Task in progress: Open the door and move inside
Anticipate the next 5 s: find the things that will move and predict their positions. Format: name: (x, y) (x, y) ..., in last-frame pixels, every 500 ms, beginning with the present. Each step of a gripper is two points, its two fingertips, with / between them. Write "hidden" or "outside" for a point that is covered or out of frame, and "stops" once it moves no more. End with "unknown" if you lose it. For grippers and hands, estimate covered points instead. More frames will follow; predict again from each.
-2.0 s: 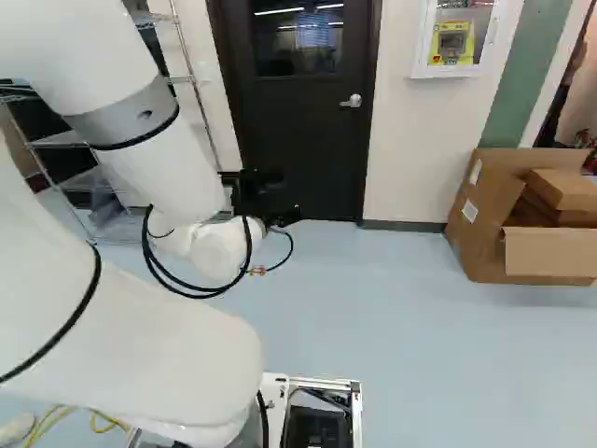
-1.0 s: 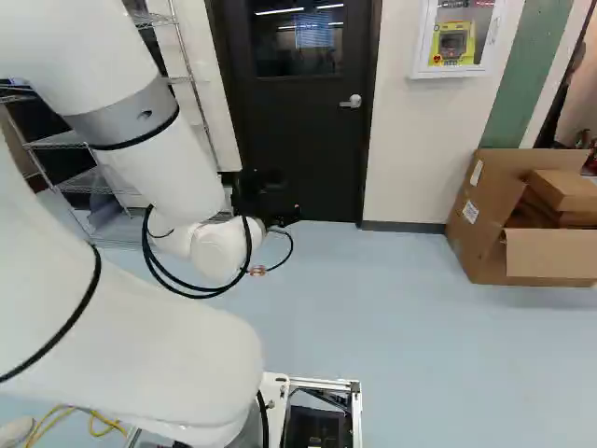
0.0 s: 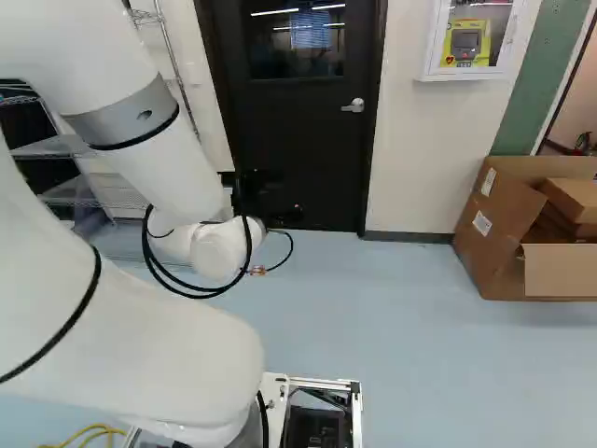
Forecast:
dark door with window and silver lever handle: (296, 108) (279, 112) (258, 117) (256, 121) (254, 126) (250, 131) (240, 136) (232, 141) stops
black robot gripper: (256, 203)/(298, 205) (256, 203)/(298, 205) (256, 203)/(298, 205) (256, 203)/(298, 205) (256, 203)/(298, 205) (256, 203)/(298, 205) (256, 203)/(298, 205) (256, 202)/(298, 205) (257, 198)/(299, 201) (261, 185)/(302, 187) (265, 172)/(305, 173)

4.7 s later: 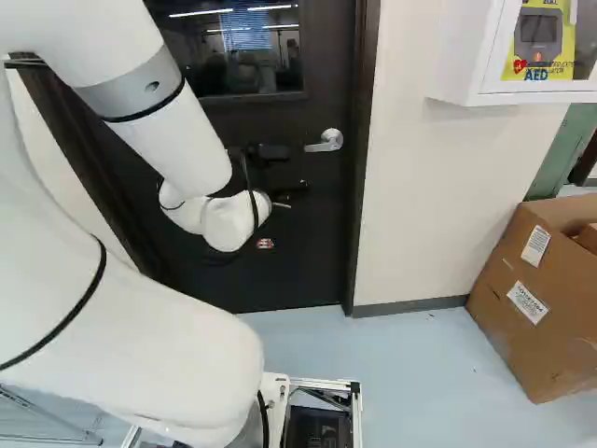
black robot gripper: (262, 180)/(303, 182) (266, 166)/(307, 167) (271, 153)/(311, 153) (275, 139)/(314, 138) (275, 128)/(314, 126) (276, 123)/(314, 119) (279, 133)/(315, 128) (279, 143)/(315, 138) (279, 154)/(314, 150) (279, 165)/(314, 162) (279, 175)/(315, 171)

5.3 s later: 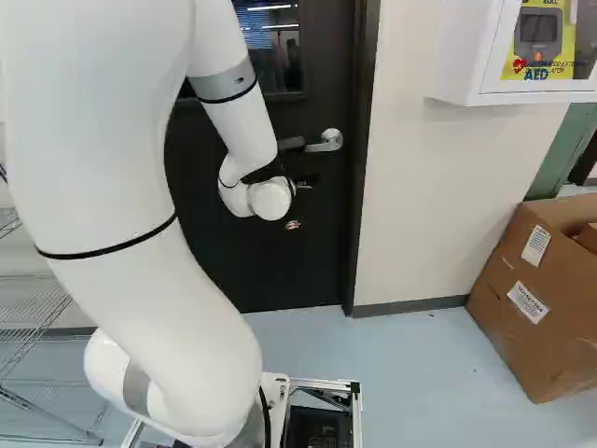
black robot gripper: (280, 178)/(315, 175) (279, 174)/(316, 170) (277, 164)/(316, 161) (275, 153)/(315, 149) (275, 139)/(315, 135) (276, 133)/(314, 128) (278, 139)/(314, 134) (279, 150)/(314, 145) (281, 160)/(315, 156) (283, 171)/(317, 167) (284, 176)/(318, 172)

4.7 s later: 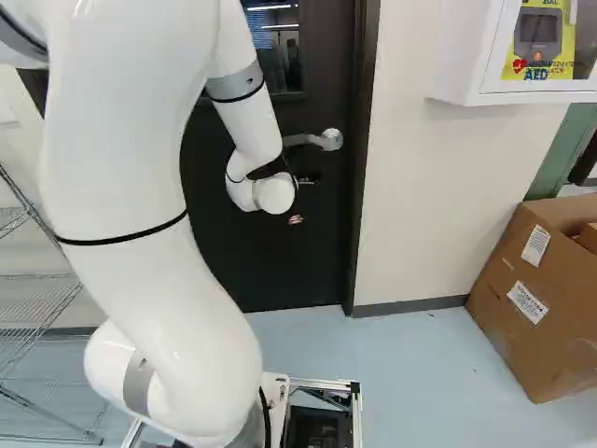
black robot gripper: (284, 175)/(317, 172) (284, 176)/(319, 172) (284, 176)/(320, 172) (284, 171)/(321, 167) (284, 160)/(321, 156) (283, 148)/(321, 145) (282, 137)/(321, 133) (283, 131)/(321, 127) (284, 132)/(321, 128) (285, 139)/(321, 135) (287, 149)/(322, 145)

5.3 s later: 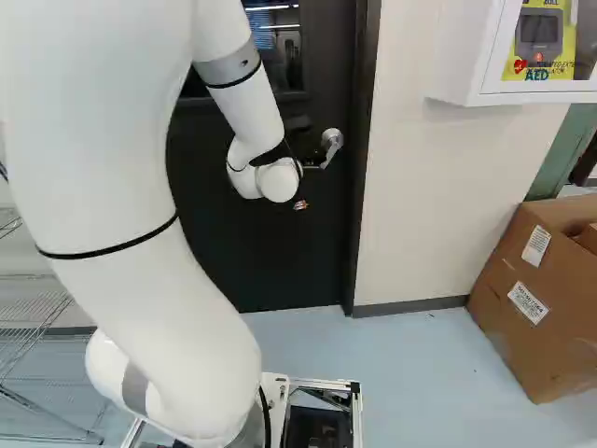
dark door with window and silver lever handle: (229, 143) (229, 141) (227, 140) (226, 138) (223, 137) (220, 134) (217, 132) stops
black robot gripper: (288, 156)/(322, 152) (290, 161)/(322, 157) (286, 161)/(318, 157) (276, 158)/(306, 154) (266, 153)/(293, 149) (259, 148)/(284, 145) (255, 146)/(279, 142) (256, 146)/(280, 143) (261, 150)/(288, 146) (266, 154)/(295, 151) (271, 158)/(303, 155)

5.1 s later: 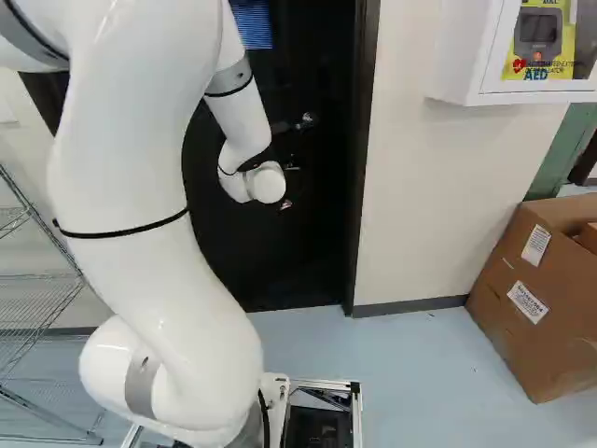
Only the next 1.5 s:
black robot gripper: (271, 159)/(304, 156) (277, 162)/(312, 160) (285, 167)/(322, 165) (288, 172)/(328, 171)

